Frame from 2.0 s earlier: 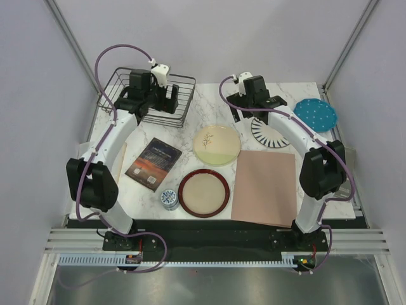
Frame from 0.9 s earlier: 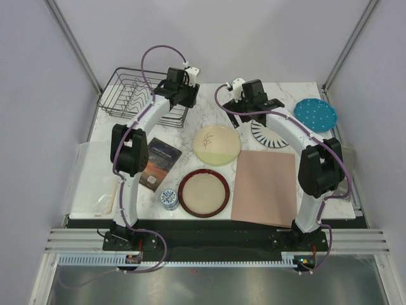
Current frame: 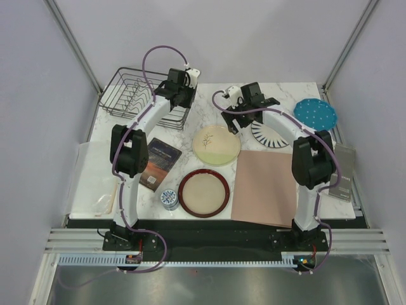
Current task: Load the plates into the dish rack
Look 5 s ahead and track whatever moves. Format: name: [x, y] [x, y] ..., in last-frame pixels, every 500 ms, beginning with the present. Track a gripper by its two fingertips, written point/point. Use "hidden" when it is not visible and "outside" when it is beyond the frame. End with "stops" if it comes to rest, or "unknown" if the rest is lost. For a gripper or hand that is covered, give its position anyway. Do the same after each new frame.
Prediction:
black wire dish rack: [148, 98] [148, 98] [148, 97] [163, 97] [180, 98] [201, 102] [203, 102] [203, 102] [203, 102] [203, 103] [206, 103]
cream and green plate: [216, 145] [216, 145] [208, 151] [201, 155] stops
robot's left gripper: [191, 102]/[191, 102] [190, 105]/[190, 105] [191, 100]/[191, 100] [209, 100]/[209, 100] [229, 104]/[229, 104] [243, 115]/[245, 120] [219, 86]/[233, 103] [167, 101]/[182, 101] [165, 108]/[172, 107] [170, 118]/[170, 118] [173, 115]/[173, 115]
robot's right gripper: [230, 131]/[242, 120] [225, 141]/[235, 132] [223, 152]/[230, 143] [225, 169]/[231, 156] [251, 141]/[262, 129] [260, 119]/[273, 112] [247, 90]/[258, 83] [241, 91]/[250, 85] [241, 96]/[247, 92] [244, 98]/[247, 96] [247, 100]/[248, 99]

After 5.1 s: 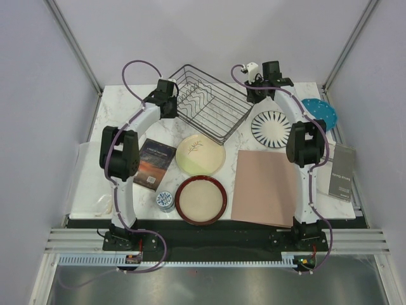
black wire dish rack: [207, 103] [212, 103] [219, 104] [228, 104] [235, 104] [238, 104] [239, 104] [241, 103] stops
blue-striped white plate: [273, 129] [275, 130] [278, 131] [283, 132] stops
robot's left gripper: [173, 115]/[173, 115] [175, 112]/[175, 112] [181, 106]/[181, 106] [191, 101]/[191, 101] [203, 94]/[203, 94] [207, 90]/[207, 90] [208, 86]/[208, 86] [202, 83]/[212, 85] [180, 77]/[200, 82] [160, 131]/[180, 134] [156, 148]/[174, 148]
robot's right gripper: [248, 100]/[248, 100] [254, 105]/[254, 105] [258, 109]/[258, 109] [265, 117]/[265, 117] [270, 124]/[270, 124] [271, 126]/[271, 126] [271, 127]/[271, 127] [266, 128]/[269, 127] [259, 128]/[272, 126] [249, 156]/[260, 152] [225, 195]/[230, 189]

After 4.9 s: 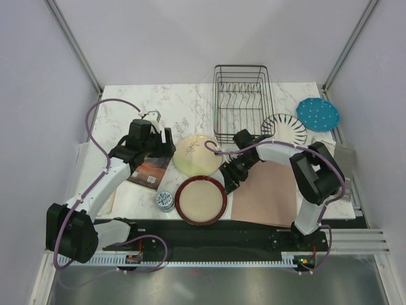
red-rimmed plate: [201, 200] [203, 201] [209, 203] [208, 174] [205, 162] [202, 160] [202, 167] [205, 157] [218, 101] [243, 74] [257, 70]
robot's left gripper: [157, 148]/[175, 148] [158, 154]/[175, 153] [162, 145]/[176, 145] [172, 139]/[181, 145] [176, 147]/[184, 156] [185, 156]/[186, 157] [186, 160]/[186, 162] [187, 159]/[187, 160] [168, 126]/[178, 139] [167, 119]/[179, 130] [168, 121]/[180, 132]
robot's right gripper: [225, 193]/[230, 187] [217, 191]/[219, 189] [221, 183]/[221, 183] [221, 154]/[221, 154] [219, 142]/[219, 142] [217, 141]/[217, 141] [216, 156]/[219, 149] [220, 158]/[220, 157] [233, 105]/[235, 103] [254, 76]/[257, 75] [267, 74]/[270, 74]

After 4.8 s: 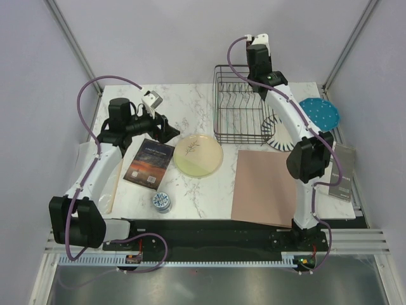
cream and green plate: [198, 156] [198, 156] [198, 156] [198, 156] [198, 156] [198, 156] [198, 156] [199, 156] [200, 166] [200, 174] [203, 178]
red-rimmed plate: [257, 70] hidden hidden hidden [262, 86] stops
robot's left gripper: [168, 120]/[179, 132] [169, 122]/[180, 133] [170, 123]/[181, 133] [172, 125]/[182, 134] [171, 126]/[182, 134] [171, 137]/[182, 142] [175, 139]/[183, 141] [179, 145]/[181, 145] [183, 160]/[183, 160] [182, 161]/[182, 161] [188, 166]/[188, 166]
robot's right gripper: [264, 70]/[267, 70] [265, 80]/[268, 80] [264, 80]/[267, 80] [265, 82]/[268, 81] [255, 92]/[267, 91] [246, 93]/[265, 90] [232, 160]/[246, 160] [231, 167]/[243, 168] [226, 173]/[237, 175] [214, 173]/[223, 174] [216, 176]/[218, 177]

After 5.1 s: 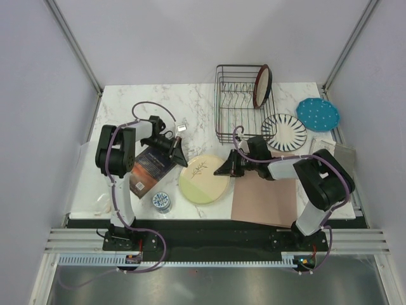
cream and green plate: [204, 179] [214, 134] [230, 101] [255, 81] hidden hidden [256, 86] stops
robot's left gripper: [188, 166]/[188, 166] [184, 138]/[190, 142] [157, 113]/[174, 120] [147, 119]/[167, 123] [148, 119]/[168, 122] [150, 120]/[170, 124] [150, 125]/[170, 127] [158, 128]/[177, 130] [157, 129]/[176, 131] [158, 134]/[176, 137] [160, 132]/[178, 136]
robot's right gripper: [217, 175]/[217, 175] [228, 153]/[229, 153] [242, 71]/[244, 70] [262, 71]/[265, 71] [261, 68]/[264, 68] [253, 82]/[259, 81] [272, 67]/[292, 68] [307, 136]/[318, 145] [303, 137]/[311, 146] [304, 131]/[309, 137] [304, 134]/[308, 137]

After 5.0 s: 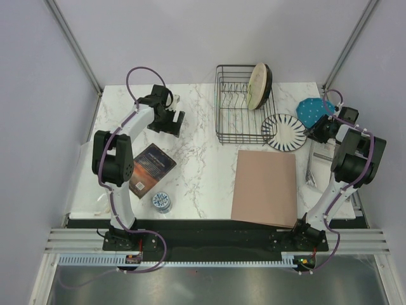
blue-striped white plate: [284, 133] [284, 133] [282, 133] [293, 124] [305, 113] [293, 105] [268, 108] [253, 118] [249, 122] [248, 124] [246, 125]
robot's left gripper: [160, 132]/[178, 136] [160, 131]/[178, 136] [161, 131]/[179, 136] [165, 123]/[183, 127] [171, 119]/[188, 123] [204, 113]/[213, 114] [235, 126]/[240, 127] [237, 126]/[240, 126] [236, 125]/[238, 125] [234, 127]/[235, 127] [234, 128]/[234, 128]
robot's right gripper: [304, 134]/[308, 137] [301, 136]/[304, 138] [303, 139]/[303, 139] [325, 127]/[325, 127] [330, 118]/[330, 118] [327, 107]/[327, 107] [288, 105]/[288, 105] [274, 115]/[274, 115] [274, 117]/[274, 117] [267, 118]/[273, 121] [260, 125]/[261, 125]

